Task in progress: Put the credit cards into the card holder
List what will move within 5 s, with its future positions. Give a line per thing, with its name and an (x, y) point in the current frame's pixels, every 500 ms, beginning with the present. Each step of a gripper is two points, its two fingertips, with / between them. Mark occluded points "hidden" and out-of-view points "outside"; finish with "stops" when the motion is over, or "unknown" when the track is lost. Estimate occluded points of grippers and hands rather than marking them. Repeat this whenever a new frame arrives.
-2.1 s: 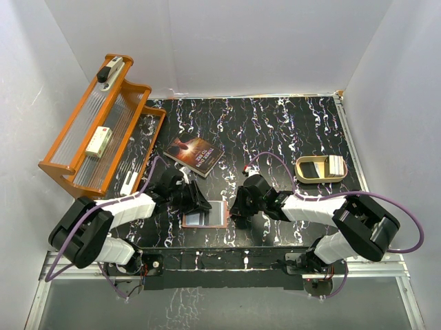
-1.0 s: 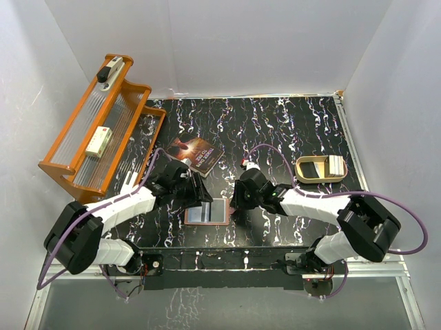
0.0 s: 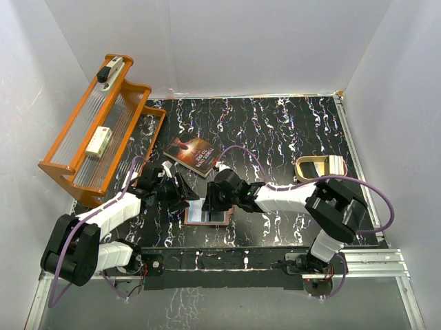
robot's left gripper: (189, 204)/(198, 197) (190, 206)/(199, 199) (193, 206)/(200, 200) (199, 202)/(204, 197) (206, 206)/(211, 201) (202, 204)/(212, 198) (184, 208)/(197, 202) (188, 210)/(200, 205) (191, 215)/(202, 209) stops
robot's right gripper: (203, 208)/(208, 208) (207, 210)/(208, 210) (207, 210)/(208, 210) (206, 208)/(210, 208) (222, 192)/(231, 191) (254, 165)/(266, 165) (297, 152)/(312, 153) (316, 158)/(332, 158) (326, 165)/(340, 165) (330, 163)/(338, 163) (331, 162)/(336, 162)

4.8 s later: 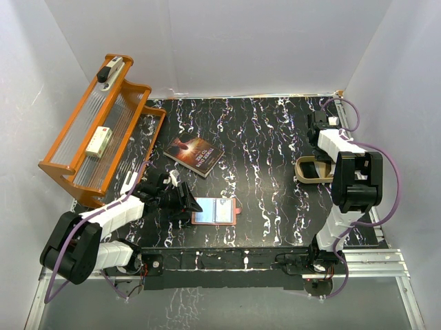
black credit card: hidden hidden hidden hidden (238, 181) (236, 187) (231, 196) (226, 205) (224, 208) stops
robot's left gripper: (190, 216)/(201, 210) (191, 216)/(202, 210) (193, 218)/(204, 212) (196, 219)/(205, 213) (197, 209)/(197, 208) (198, 210)/(198, 209) (198, 215)/(198, 214) stops
robot's right gripper: (330, 162)/(337, 162) (330, 160)/(332, 160) (324, 155)/(326, 155) (294, 143)/(296, 143) (253, 163)/(254, 163) (231, 185)/(233, 185) (226, 196)/(227, 197) (224, 201)/(225, 202) stops

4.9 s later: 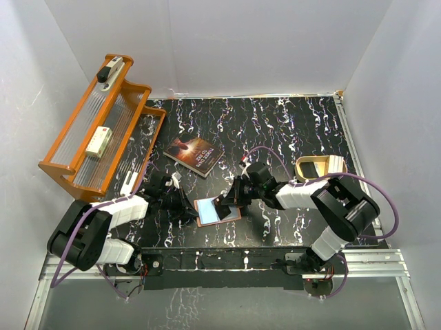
black credit card: (222, 207) (218, 206) (219, 206) (219, 206) (216, 207) (213, 208) (209, 209) stops
robot's right gripper: (222, 203)/(223, 203) (219, 201)/(220, 202) (219, 202)/(221, 203) (222, 202)/(227, 202) (221, 203)/(223, 204) (216, 207)/(218, 207) (212, 210)/(215, 210) (212, 210)/(215, 210) (215, 207)/(218, 207) stops

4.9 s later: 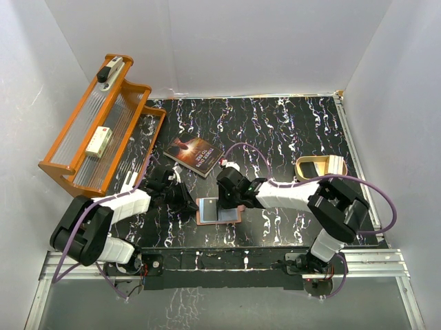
robot's left gripper: (197, 208)/(198, 208) (196, 209)/(198, 208) (186, 194)/(204, 188) (181, 196)/(200, 194) stops
robot's right gripper: (218, 205)/(220, 205) (218, 205)/(220, 205) (241, 170)/(251, 169) (293, 151)/(305, 151) (314, 159)/(327, 158) (323, 164)/(336, 163) (329, 166)/(338, 166) (329, 165)/(337, 165) (330, 163)/(336, 163) stops

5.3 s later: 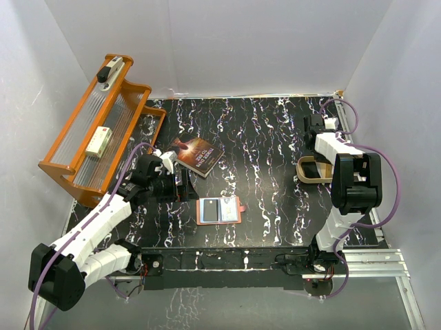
orange credit card: hidden hidden hidden hidden hidden hidden (220, 174) (219, 179) (214, 191) (214, 202) (214, 206)
robot's left gripper: (178, 199)/(198, 197) (178, 199)/(198, 197) (178, 199)/(198, 197) (178, 199)/(198, 197) (182, 197)/(201, 193) (205, 185)/(212, 179) (216, 175)/(219, 171) (217, 173)/(217, 173) (212, 187)/(213, 187) (212, 198)/(213, 198) (212, 202)/(213, 202)
robot's right gripper: (332, 162)/(337, 163) (333, 162)/(336, 162) (333, 161)/(335, 161) (329, 154)/(331, 154) (297, 141)/(299, 141) (248, 169)/(249, 169) (228, 167)/(229, 167) (227, 171)/(228, 172) (235, 179)/(243, 180) (241, 197)/(251, 197) (241, 202)/(247, 202)

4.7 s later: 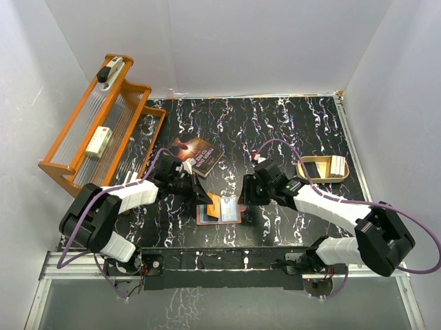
robot's right gripper: (239, 202)/(248, 202) (242, 202)/(248, 202) (246, 204)/(247, 204) stops

